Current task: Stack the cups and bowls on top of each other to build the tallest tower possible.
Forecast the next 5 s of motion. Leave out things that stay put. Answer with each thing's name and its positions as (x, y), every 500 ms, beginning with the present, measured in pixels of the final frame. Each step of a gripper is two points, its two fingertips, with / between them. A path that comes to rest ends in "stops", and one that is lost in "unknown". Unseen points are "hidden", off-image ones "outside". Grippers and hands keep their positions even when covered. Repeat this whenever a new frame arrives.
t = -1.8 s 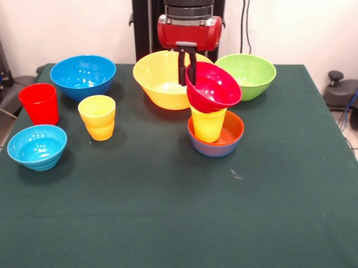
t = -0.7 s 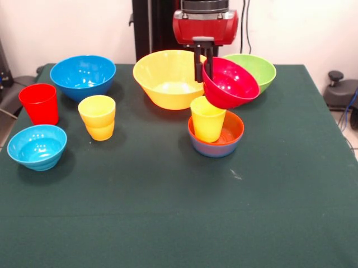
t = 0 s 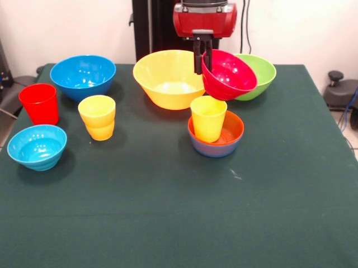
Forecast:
pink bowl: (229, 75) (227, 73) (228, 77) (229, 81) (228, 83) (226, 84) (218, 86) (211, 90) (217, 92) (231, 93) (234, 96)
smooth yellow cup: (208, 118) (208, 118) (208, 118) (208, 118) (208, 118) (210, 118) (210, 118) (208, 118) (213, 119) (224, 119) (226, 121)
gripper: (205, 73)/(205, 73) (204, 71)/(204, 71) (208, 76)/(208, 76) (207, 81)/(207, 81) (207, 83)/(207, 83) (205, 84)/(205, 84) (196, 86)/(196, 86) (189, 90)/(189, 90) (194, 93)/(194, 93) (213, 93)/(213, 93) (213, 99)/(213, 99)

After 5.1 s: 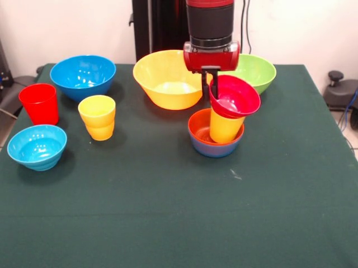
pink bowl: (234, 97) (230, 100) (227, 102) (226, 102) (220, 100) (225, 100) stops
gripper: (212, 100)/(212, 100) (210, 103)/(210, 103) (207, 108)/(196, 108) (210, 112)/(191, 112) (210, 113)/(191, 113) (210, 112)/(190, 111) (211, 105)/(190, 105) (229, 89)/(205, 89) (232, 62)/(207, 62) (191, 57)/(167, 56) (152, 73)/(129, 71)

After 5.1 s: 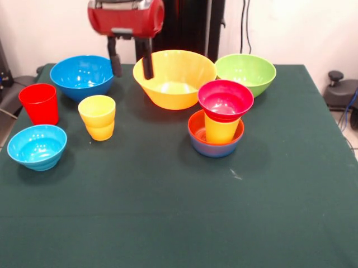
gripper: (143, 82)/(121, 80) (144, 104)/(123, 102) (145, 116)/(125, 114) (139, 109)/(118, 108) (138, 98)/(115, 97) (136, 98)/(113, 98) (138, 107)/(117, 107) (137, 109)/(116, 109) (132, 105)/(111, 105) (117, 92)/(95, 92) (108, 91)/(86, 90)

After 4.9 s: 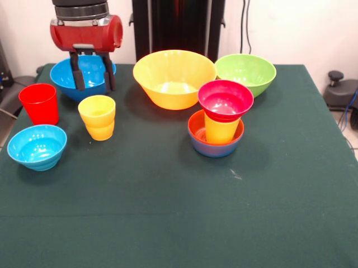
gripper: (109, 91)/(87, 90) (111, 94)/(90, 93) (120, 99)/(100, 99) (124, 105)/(104, 104) (121, 106)/(101, 106) (124, 110)/(104, 110) (129, 118)/(110, 118) (134, 120)/(116, 121) (130, 119)/(111, 119) (106, 110)/(87, 109) (94, 106)/(75, 104)

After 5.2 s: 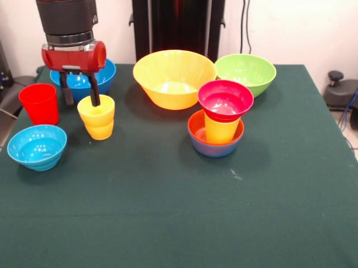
ridged yellow cup: (97, 116) (97, 116) (97, 116) (97, 116) (97, 116) (98, 115) (105, 111) (103, 111) (94, 116) (87, 120) (87, 122)
gripper: (95, 105)/(76, 104) (103, 99)/(84, 98) (113, 95)/(94, 94) (120, 98)/(101, 98) (129, 104)/(111, 104) (130, 108)/(113, 109) (134, 112)/(117, 113) (130, 121)/(113, 121) (117, 130)/(110, 130) (104, 133)/(101, 133) (106, 136)/(103, 135)

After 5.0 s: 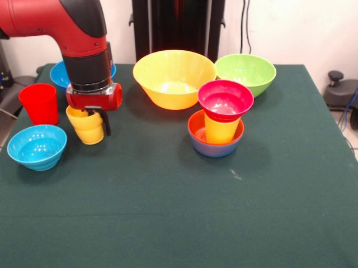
ridged yellow cup: (87, 122) (84, 124) (80, 124) (82, 110) (97, 89) (149, 63) (214, 37) (230, 31) (209, 37) (205, 54) (206, 60)
gripper: (106, 136)/(103, 136) (104, 137)/(101, 137) (100, 135)/(100, 135) (104, 120)/(104, 120) (118, 101)/(118, 101) (183, 70)/(183, 70) (251, 46)/(251, 46) (249, 44)/(249, 44) (228, 53)/(228, 53) (223, 69)/(223, 69) (223, 74)/(223, 74)

